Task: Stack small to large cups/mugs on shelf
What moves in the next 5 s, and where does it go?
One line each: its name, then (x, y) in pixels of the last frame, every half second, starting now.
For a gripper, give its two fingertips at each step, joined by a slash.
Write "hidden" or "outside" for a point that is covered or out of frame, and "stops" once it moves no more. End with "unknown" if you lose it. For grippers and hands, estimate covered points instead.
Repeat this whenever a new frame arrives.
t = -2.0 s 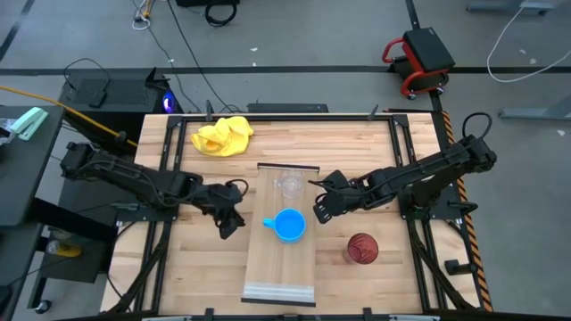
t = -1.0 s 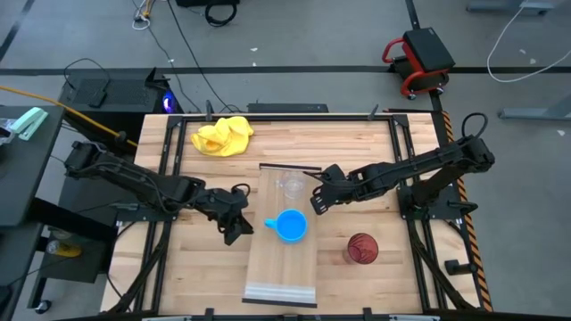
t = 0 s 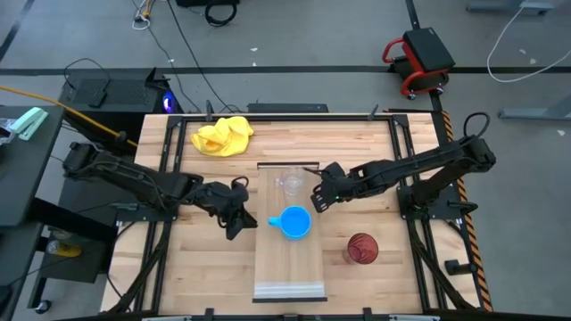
robot's left gripper: (256, 223)/(256, 226) (235, 206)/(236, 209) (228, 204)/(229, 207) (228, 203)/(229, 206) (228, 202)/(230, 205) (229, 200)/(230, 203) stops
robot's right gripper: (320, 195)/(323, 193) (331, 190)/(333, 189) (365, 195)/(366, 195) (384, 237)/(387, 235) (386, 243)/(390, 242) (386, 243)/(390, 241) (391, 246)/(395, 245) (382, 250)/(390, 248) (373, 246)/(381, 244) (371, 242)/(379, 240) (370, 246)/(377, 244)

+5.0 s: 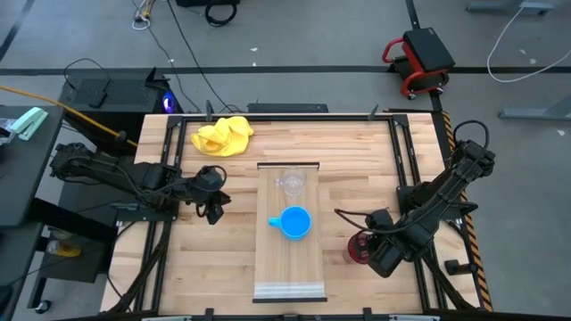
red translucent tumbler: (360, 249) (360, 249) (360, 251) (360, 256) (350, 257) (327, 255) (312, 262) (311, 266) (310, 261) stops
robot's left gripper: (229, 198)/(230, 200) (229, 197)/(230, 200) (230, 197)/(230, 199) (230, 197)/(230, 199) (230, 196)/(230, 197) (230, 196)/(230, 197) (230, 196)/(230, 197) (230, 196)/(230, 196) (230, 195)/(230, 195) (230, 195)/(230, 196) (244, 215)/(243, 215)
robot's right gripper: (370, 246)/(377, 244) (373, 248)/(377, 247) (374, 248)/(375, 248) (379, 249)/(379, 249) (369, 248)/(369, 248) (340, 239)/(340, 238) (335, 244)/(335, 244) (327, 250)/(327, 249) (319, 237)/(319, 237) (325, 242)/(325, 241) (322, 245)/(322, 245)

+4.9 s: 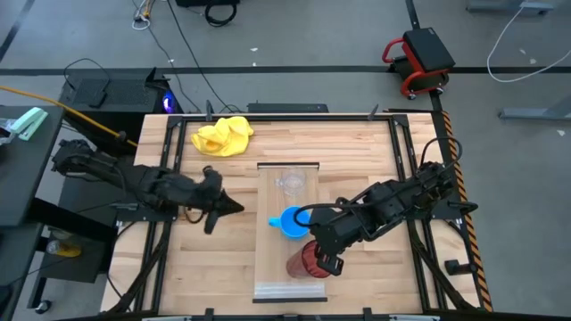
robot's left gripper: (244, 208)/(244, 209) (251, 239)/(250, 239) (284, 255)/(284, 258) (296, 253)/(295, 257) (299, 251)/(298, 256) (300, 255)/(299, 259) (302, 256)/(301, 260) (301, 256)/(300, 260) (298, 260)/(297, 264) stops

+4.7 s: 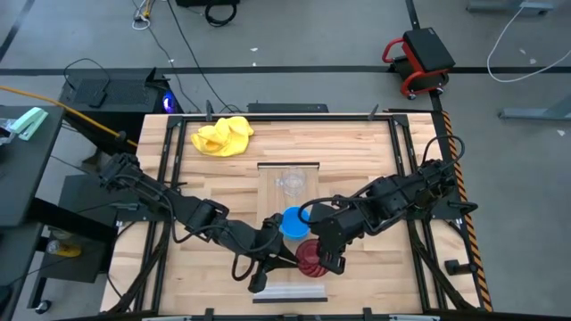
red translucent tumbler: (310, 259) (311, 255) (313, 252) (315, 249) (315, 249) (315, 249) (315, 249) (312, 252) (305, 257) (300, 261) (296, 263)
robot's left gripper: (298, 261)/(297, 265) (298, 261)/(298, 265) (298, 262)/(297, 266) (298, 263)/(297, 268) (298, 264)/(297, 267) (291, 263)/(291, 265) (287, 251)/(287, 253) (293, 258)/(293, 260) (287, 261)/(287, 263) (278, 264)/(278, 265) (277, 263)/(277, 264)
robot's right gripper: (319, 247)/(320, 241) (318, 247)/(320, 239) (317, 245)/(320, 235) (326, 230)/(330, 221) (351, 224)/(351, 223) (354, 228)/(354, 228) (333, 234)/(333, 234) (326, 247)/(326, 247) (319, 257)/(319, 257) (314, 259)/(314, 259) (310, 260)/(310, 260)

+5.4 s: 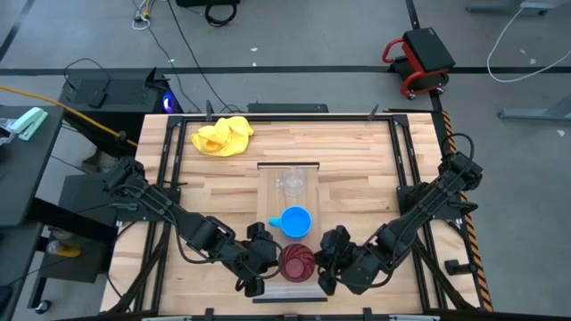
robot's left gripper: (277, 263)/(277, 263) (277, 261)/(277, 262) (261, 237)/(261, 238) (231, 198)/(231, 199) (202, 179)/(201, 180) (147, 213)/(145, 215) (110, 164)/(109, 166) (102, 150)/(101, 151) (146, 176)/(145, 178) (182, 202)/(181, 203) (199, 208)/(199, 209)
robot's right gripper: (308, 259)/(308, 259) (310, 258)/(310, 258) (337, 242)/(337, 242) (367, 208)/(367, 207) (400, 183)/(399, 182) (453, 215)/(451, 214) (502, 141)/(500, 140) (526, 119)/(525, 118) (478, 149)/(477, 148) (431, 176)/(430, 176) (412, 184)/(411, 183)

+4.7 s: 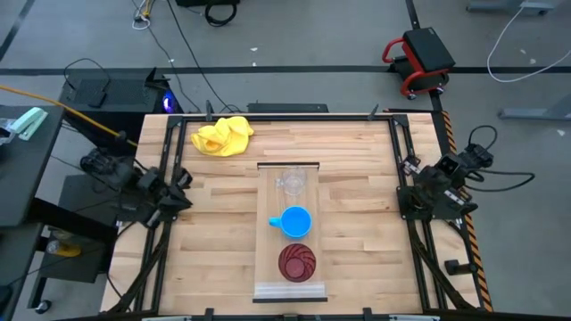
robot's left gripper: (191, 204)/(190, 206) (204, 210)/(203, 211) (212, 211)/(211, 212) (217, 212)/(216, 214) stops
robot's right gripper: (425, 182)/(424, 181) (407, 185)/(406, 185) (381, 206)/(380, 205) (364, 209)/(364, 208) (360, 195)/(360, 195) stops

